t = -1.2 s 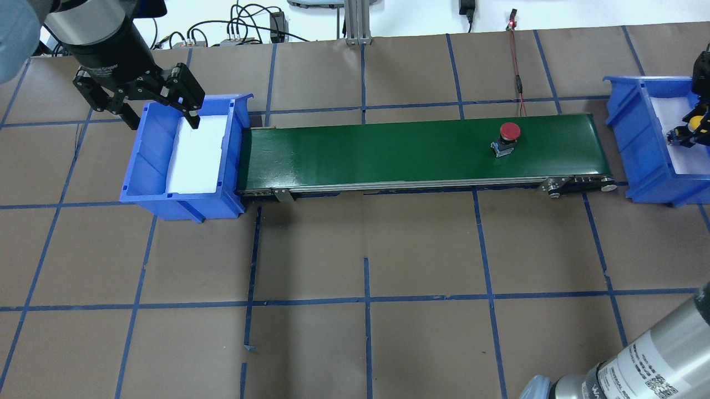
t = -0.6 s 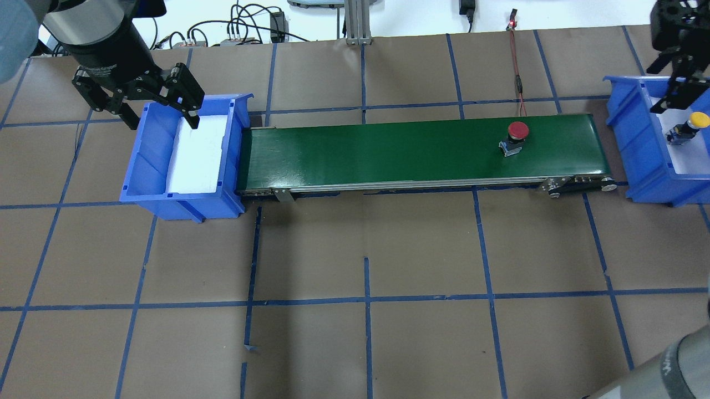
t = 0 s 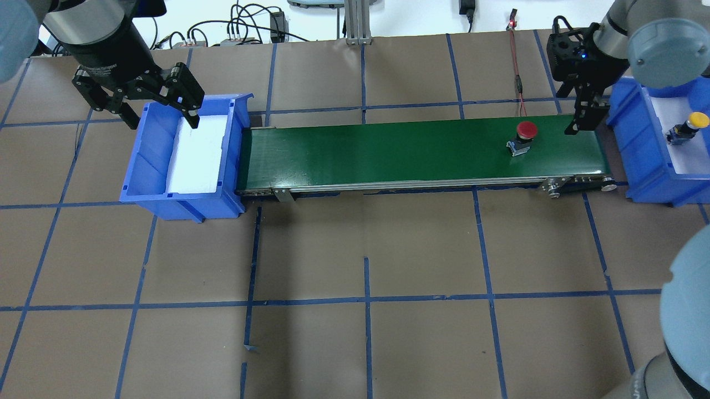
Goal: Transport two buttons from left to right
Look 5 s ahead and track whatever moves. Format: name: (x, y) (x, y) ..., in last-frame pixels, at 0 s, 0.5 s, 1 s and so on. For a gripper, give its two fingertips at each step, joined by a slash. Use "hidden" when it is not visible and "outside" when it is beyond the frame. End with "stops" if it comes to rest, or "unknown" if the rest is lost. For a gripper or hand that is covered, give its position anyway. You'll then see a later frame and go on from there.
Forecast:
red push button: (522, 137) (529, 137) (536, 137) (540, 137) (574, 134) (620, 129) (667, 125) (679, 129) stops
robot's right gripper: (571, 131)/(564, 97) (549, 151)/(540, 118) (546, 154)/(538, 122) (545, 147)/(541, 132) (572, 125)/(570, 112) (685, 107)/(686, 93) (694, 123)/(696, 110) (675, 140)/(676, 127) (675, 147)/(681, 120) (689, 135)/(694, 100) (659, 107)/(666, 71)

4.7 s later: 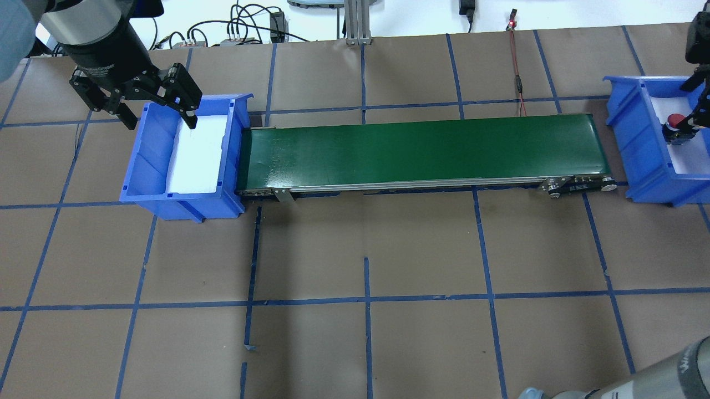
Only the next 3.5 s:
robot's right gripper: (683, 127)/(686, 91) (638, 103)/(653, 68) (567, 97)/(613, 76) (512, 105)/(568, 93) (509, 106)/(566, 97) (508, 109)/(566, 101) stops

